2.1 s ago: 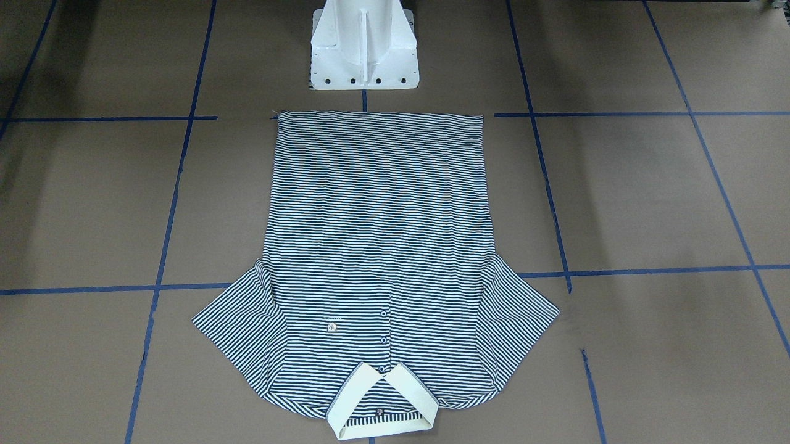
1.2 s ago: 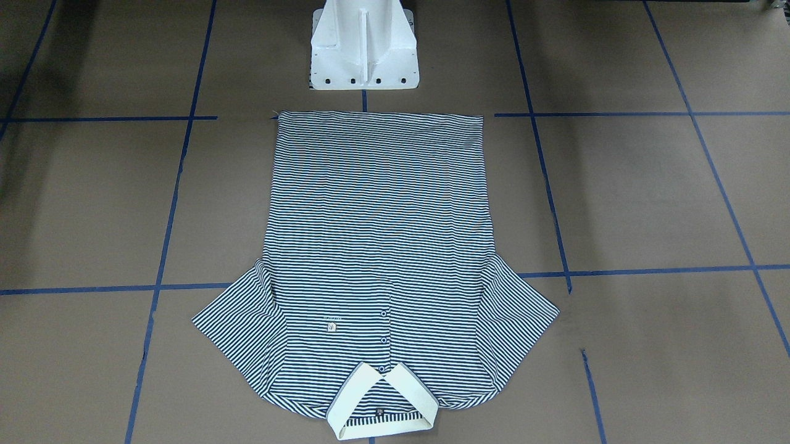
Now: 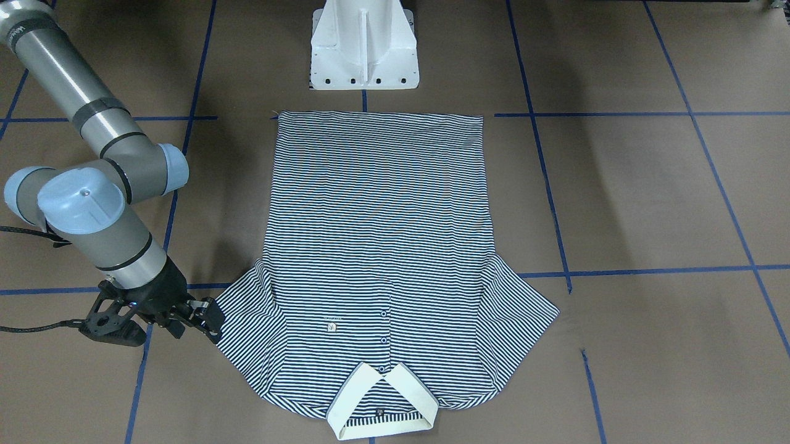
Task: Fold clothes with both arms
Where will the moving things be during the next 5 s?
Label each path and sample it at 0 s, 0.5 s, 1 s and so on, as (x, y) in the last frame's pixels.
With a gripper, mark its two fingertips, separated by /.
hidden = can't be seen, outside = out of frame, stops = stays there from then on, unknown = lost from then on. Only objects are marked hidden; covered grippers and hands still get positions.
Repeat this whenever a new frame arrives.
robot's left gripper: outside outside outside outside outside outside outside outside outside outside (734, 248)/(691, 231)
robot's right gripper: (215, 341)/(177, 336) (219, 344)/(194, 340) (210, 340)/(184, 335) (204, 337)/(181, 333) (200, 334)/(186, 332) (207, 329)/(189, 326) (204, 321)/(203, 321) (220, 312)/(220, 312) (302, 319)/(302, 318) (328, 348)/(321, 346) (347, 327)/(311, 318)

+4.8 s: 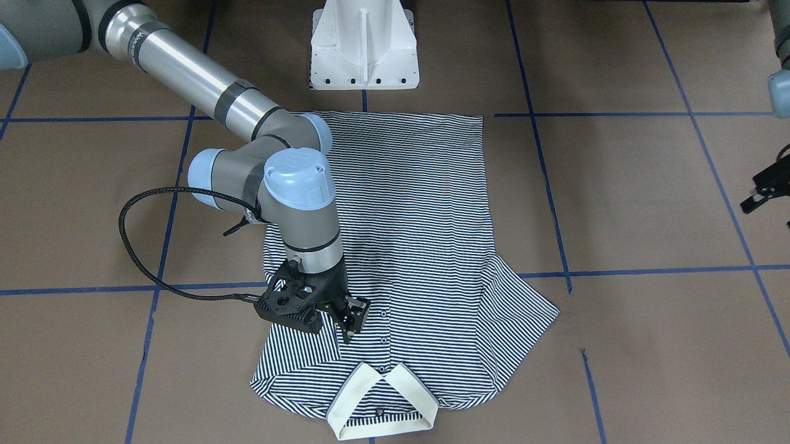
robot's left gripper: (786, 231)/(742, 214) (639, 284)/(597, 273) (580, 312)/(540, 311) (567, 313)/(537, 311) (560, 314)/(534, 312) (561, 314)/(536, 313) (556, 315)/(539, 314) (529, 314)/(529, 314) (475, 308)/(474, 308) (460, 325)/(458, 325) (470, 300)/(442, 297)
robot's right gripper: (347, 343)/(319, 334) (314, 286)/(269, 279) (273, 254)/(230, 250) (260, 241)/(218, 238) (257, 231)/(215, 229) (253, 230)/(212, 228) (252, 229)/(211, 227) (252, 227)/(211, 226) (250, 227)/(209, 225) (250, 229)/(209, 226) (260, 226)/(220, 224)

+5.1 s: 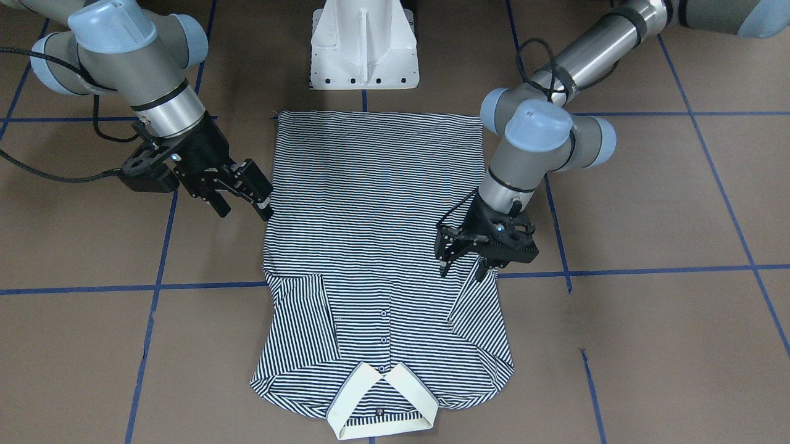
robot's left gripper: (475, 282)/(442, 277) (505, 205)/(471, 197) (513, 198)/(478, 191) (514, 198)/(478, 190) (514, 198)/(477, 190) (514, 198)/(478, 190) (514, 198)/(477, 190) (513, 197)/(476, 189) (514, 188)/(479, 182) (494, 149)/(467, 150) (492, 136)/(468, 139)
robot's right gripper: (268, 220)/(228, 217) (326, 155)/(289, 150) (320, 112)/(292, 101) (302, 119)/(279, 108) (298, 122)/(280, 112) (295, 123)/(280, 115) (294, 123)/(278, 115) (286, 120)/(286, 120) stops

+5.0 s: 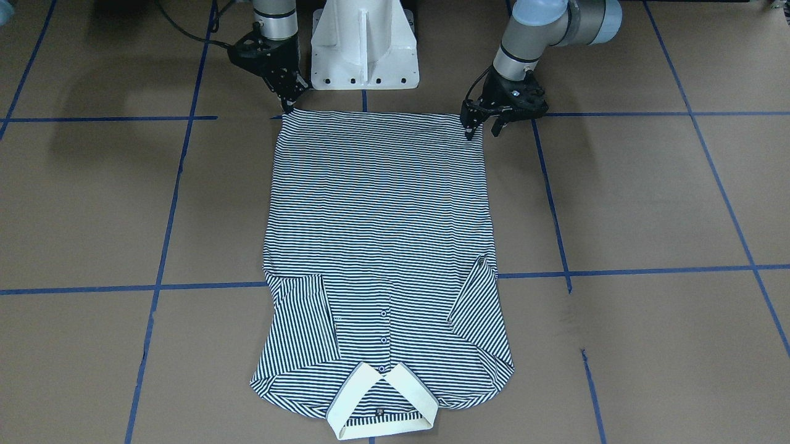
striped polo shirt: (381, 269) (381, 269) (381, 269) (381, 269) (380, 264) (377, 251) (380, 266) (383, 280) (384, 290) (386, 300) (386, 301)
robot's left gripper: (492, 136)/(467, 139) (494, 127)/(470, 132) (489, 123)/(469, 126) (478, 124)/(478, 124) (464, 104)/(463, 104) (451, 77)/(450, 77) (469, 134)/(468, 134) (498, 233)/(498, 233) (524, 291)/(524, 291) (522, 315)/(521, 315) (522, 323)/(521, 323)
robot's right gripper: (289, 115)/(289, 115) (289, 115)/(289, 115) (290, 115)/(290, 115) (289, 115)/(289, 115) (282, 109)/(282, 109) (267, 95)/(267, 95) (263, 142)/(263, 142) (257, 254)/(257, 253) (249, 322)/(249, 322) (255, 344)/(255, 344) (253, 349)/(253, 349)

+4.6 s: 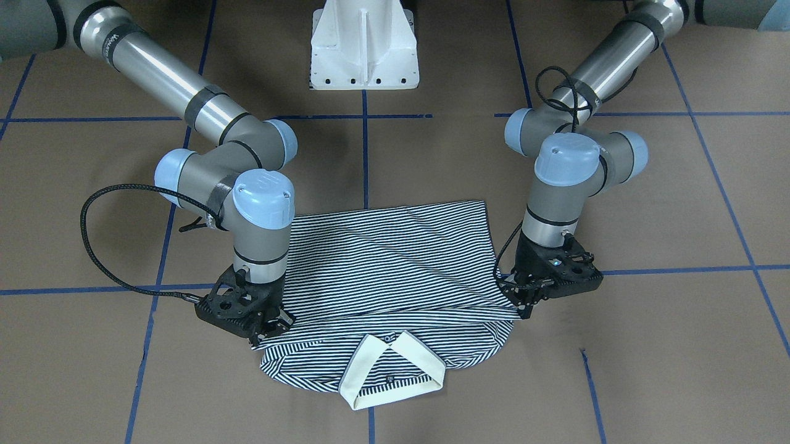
robot's left gripper: (522, 317)/(522, 317) (521, 323)/(521, 323) (521, 326)/(520, 326) (523, 325)/(523, 325) (518, 312)/(517, 312) (518, 285)/(517, 285) (524, 294)/(524, 294) (523, 313)/(522, 313) (521, 320)/(520, 320) (523, 320)/(514, 320) (528, 314)/(508, 314)
robot's right gripper: (255, 345)/(255, 345) (253, 350)/(253, 350) (256, 359)/(256, 358) (264, 367)/(263, 367) (263, 356)/(262, 356) (248, 320)/(248, 320) (247, 336)/(247, 336) (253, 354)/(252, 354) (254, 358)/(254, 358) (270, 364)/(254, 359) (277, 342)/(252, 336)

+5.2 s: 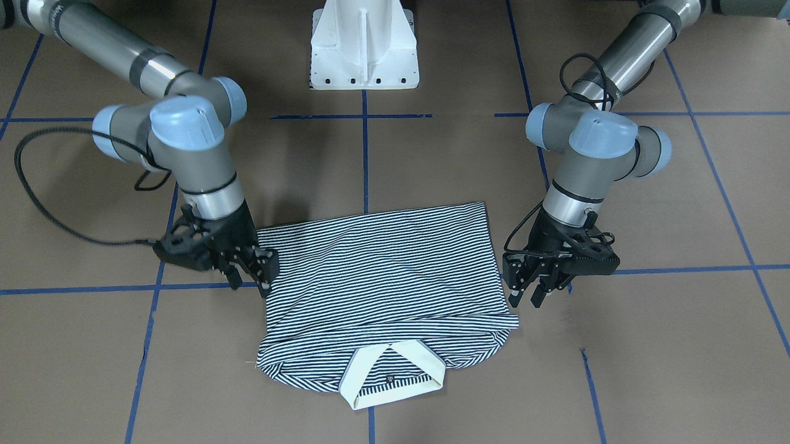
striped polo shirt: (385, 301) (385, 301) (385, 301) (384, 300) (376, 286) (349, 233) (330, 185) (318, 155) stops
robot's left gripper: (532, 308)/(511, 307) (538, 305)/(515, 305) (542, 307)/(519, 307) (544, 307)/(520, 307) (544, 307)/(520, 307) (542, 307)/(518, 307) (507, 274)/(484, 273) (465, 191)/(445, 190) (443, 148)/(422, 151) (445, 150)/(424, 153) (448, 155)/(427, 158)
robot's right gripper: (266, 300)/(239, 293) (259, 240)/(237, 232) (269, 240)/(249, 232) (272, 245)/(259, 239) (266, 211)/(265, 210) (275, 98)/(274, 98) (274, 53)/(263, 52) (275, 99)/(244, 98) (272, 149)/(238, 143) (271, 154)/(236, 148) (268, 156)/(233, 149)

